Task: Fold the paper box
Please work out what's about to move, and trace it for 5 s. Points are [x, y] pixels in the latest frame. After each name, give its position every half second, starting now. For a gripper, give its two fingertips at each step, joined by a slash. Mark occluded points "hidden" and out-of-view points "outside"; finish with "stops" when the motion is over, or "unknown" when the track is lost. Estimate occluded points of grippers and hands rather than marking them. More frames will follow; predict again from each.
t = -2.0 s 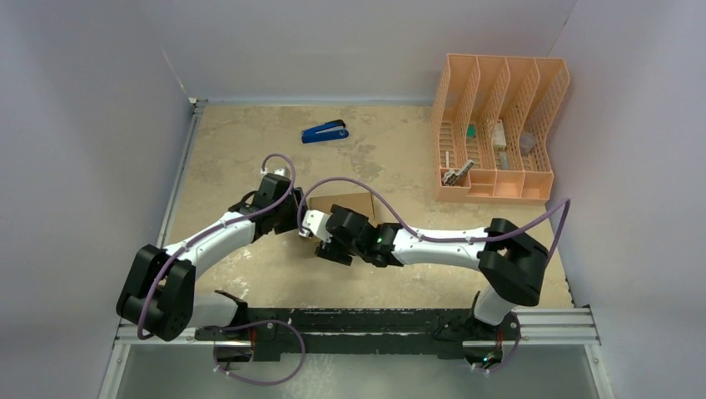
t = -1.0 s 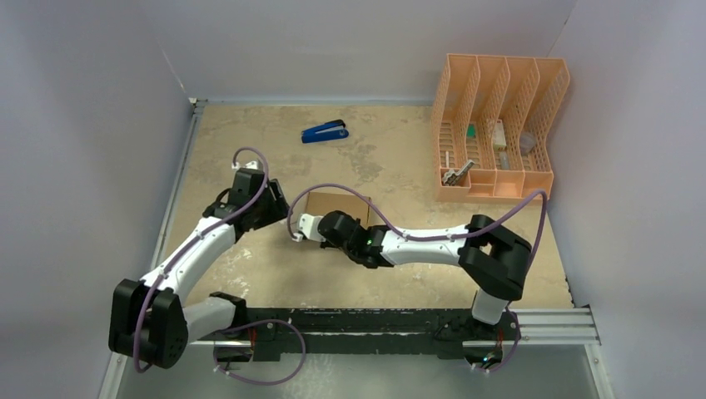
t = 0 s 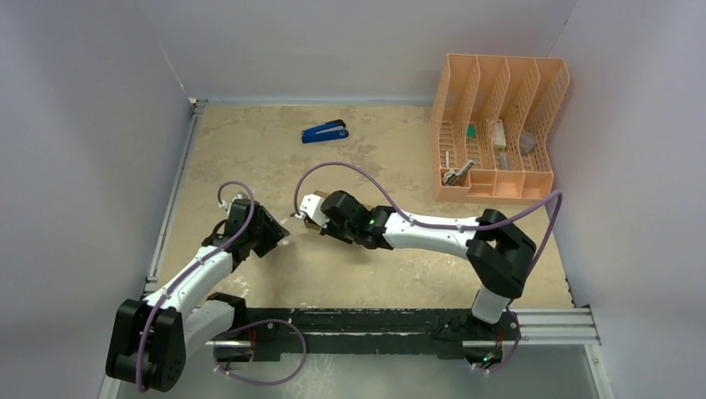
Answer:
robot's left gripper: [276, 243]/[287, 232] [297, 232]/[305, 221] [284, 228]/[293, 217] [266, 204]/[285, 197] [285, 208]/[302, 204] [299, 209]/[315, 205] [305, 213]/[318, 210] [308, 219]/[319, 213] [312, 224]/[320, 217] [317, 227]/[323, 220] [317, 227]/[322, 220]
robot's right gripper: [339, 226]/[339, 226] [335, 219]/[335, 219] [336, 230]/[339, 225] [351, 236]/[364, 220] [360, 236]/[376, 229] [371, 221]/[387, 224] [362, 221]/[376, 225] [358, 214]/[371, 218] [364, 209]/[378, 214] [372, 206]/[389, 215] [363, 203]/[376, 212]

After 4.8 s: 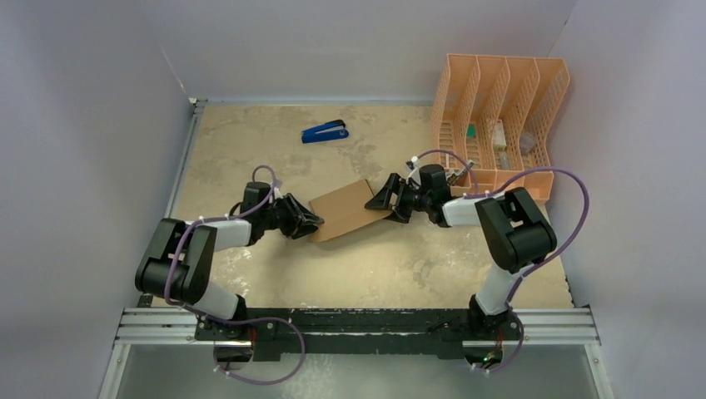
brown cardboard box: [350, 211] [346, 208] [342, 206] [342, 205] [346, 204] [343, 199] [343, 199] [349, 205] [356, 216] [358, 222] [357, 224]
robot's left gripper: [316, 227]/[321, 220] [318, 227]/[322, 220] [299, 219]/[312, 206] [287, 200]/[304, 193] [303, 201]/[315, 195] [305, 200]/[313, 193] [305, 200]/[313, 193] [320, 215]/[329, 209] [328, 217]/[340, 212] [298, 215]/[313, 209] [329, 216]/[341, 211]
robot's right gripper: [366, 206]/[380, 215] [360, 198]/[370, 206] [361, 196]/[370, 206] [362, 196]/[372, 207] [362, 196]/[372, 206] [362, 193]/[372, 204] [356, 184]/[365, 195] [360, 173]/[371, 185] [355, 178]/[371, 191] [355, 185]/[372, 195] [347, 186]/[368, 195]

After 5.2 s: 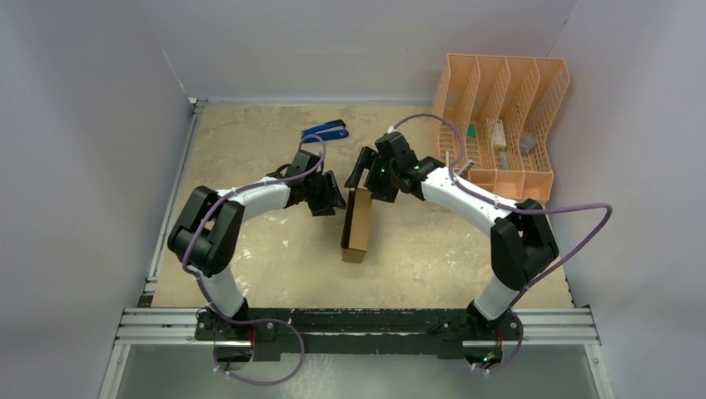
brown cardboard box: [356, 225] [359, 224] [361, 224] [357, 222] [348, 219] [346, 216] stops
robot's left gripper: [335, 212]/[347, 207] [345, 203]/[357, 200] [322, 186]/[336, 182] [335, 207]/[348, 204] [348, 204]/[360, 202] [334, 198]/[348, 194] [279, 169]/[296, 160] [283, 225]/[298, 214] [294, 237]/[305, 225] [310, 234]/[322, 222] [312, 226]/[318, 219]
robot's right gripper: [347, 185]/[371, 195] [358, 178]/[383, 185] [383, 190]/[404, 179] [375, 232]/[387, 222] [352, 225]/[368, 216] [349, 221]/[371, 213] [372, 194]/[393, 191] [373, 194]/[389, 195] [370, 197]/[383, 199] stops

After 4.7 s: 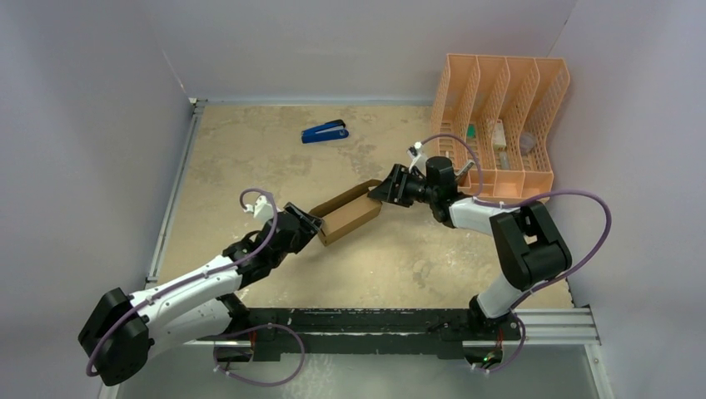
robot's left gripper: [310, 230]/[320, 219] [313, 224]/[318, 219] [309, 222]/[319, 216] [292, 207]/[311, 200] [291, 209]/[311, 208] [295, 210]/[312, 210] [307, 214]/[312, 214] [314, 214]/[316, 214] [315, 212]/[317, 212] [315, 213]/[318, 212] [321, 217]/[324, 218]
robot's right gripper: [369, 194]/[380, 197] [371, 199]/[379, 202] [372, 201]/[381, 204] [375, 179]/[393, 174] [378, 182]/[391, 166] [369, 184]/[375, 174] [371, 182]/[371, 182] [373, 184]/[375, 184] [387, 188]/[400, 181] [379, 245]/[388, 240] [360, 224]/[369, 219]

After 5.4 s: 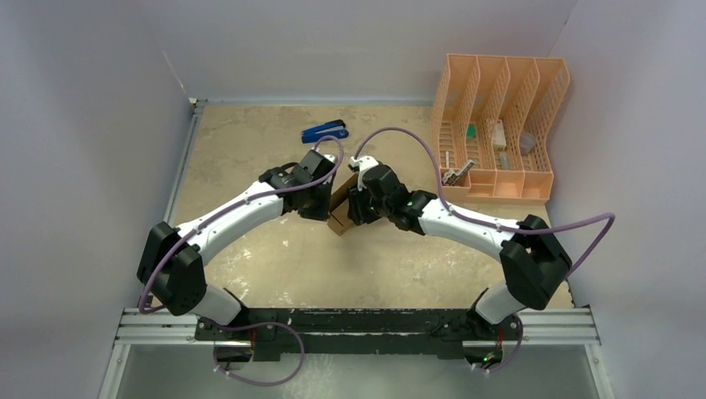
robot's left gripper: [324, 218]/[327, 218] [326, 224]/[329, 224] [316, 215]/[319, 215] [316, 215]/[319, 216] [320, 216]/[325, 216] [305, 183]/[321, 182] [309, 184]/[320, 182] [328, 196]/[339, 195] [324, 209]/[334, 209] [334, 203]/[343, 206] [323, 184]/[336, 187]
robot's right gripper: [350, 214]/[359, 210] [336, 205]/[346, 200] [342, 200]/[354, 192] [372, 179]/[385, 170] [362, 183]/[373, 175] [362, 183]/[374, 176] [367, 186]/[376, 182] [354, 196]/[363, 192] [350, 207]/[358, 203] [341, 227]/[350, 222] [345, 223]/[355, 216]

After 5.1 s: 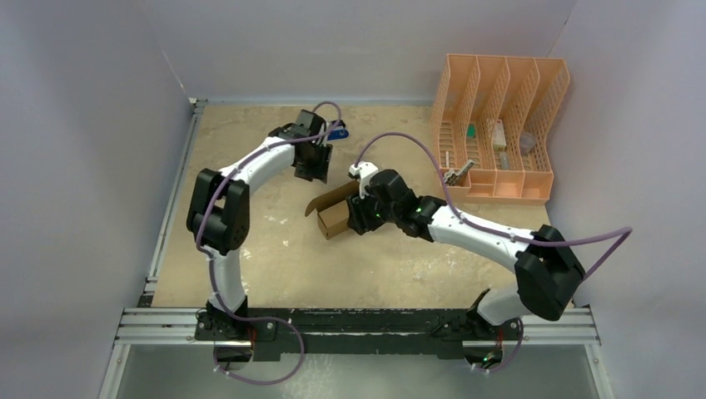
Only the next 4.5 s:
brown cardboard box: [346, 207] [346, 207] [347, 207] [347, 202] [341, 193] [339, 191] [335, 185] [332, 188] [328, 190] [325, 190]
robot's left gripper: [314, 179]/[327, 181] [283, 164]/[299, 164] [291, 194]/[307, 194] [303, 206]/[318, 207] [298, 203]/[313, 205] [310, 201]/[323, 198] [321, 192]/[333, 186] [332, 191]/[342, 183] [336, 197]/[343, 189] [342, 203]/[348, 194]
robot's right gripper: [349, 222]/[361, 215] [385, 176]/[399, 164] [374, 177]/[381, 168] [378, 177]/[378, 177] [377, 178]/[377, 178] [376, 179]/[376, 179] [370, 183]/[370, 183] [364, 186]/[364, 186] [362, 182]/[362, 182] [357, 181]/[357, 181]

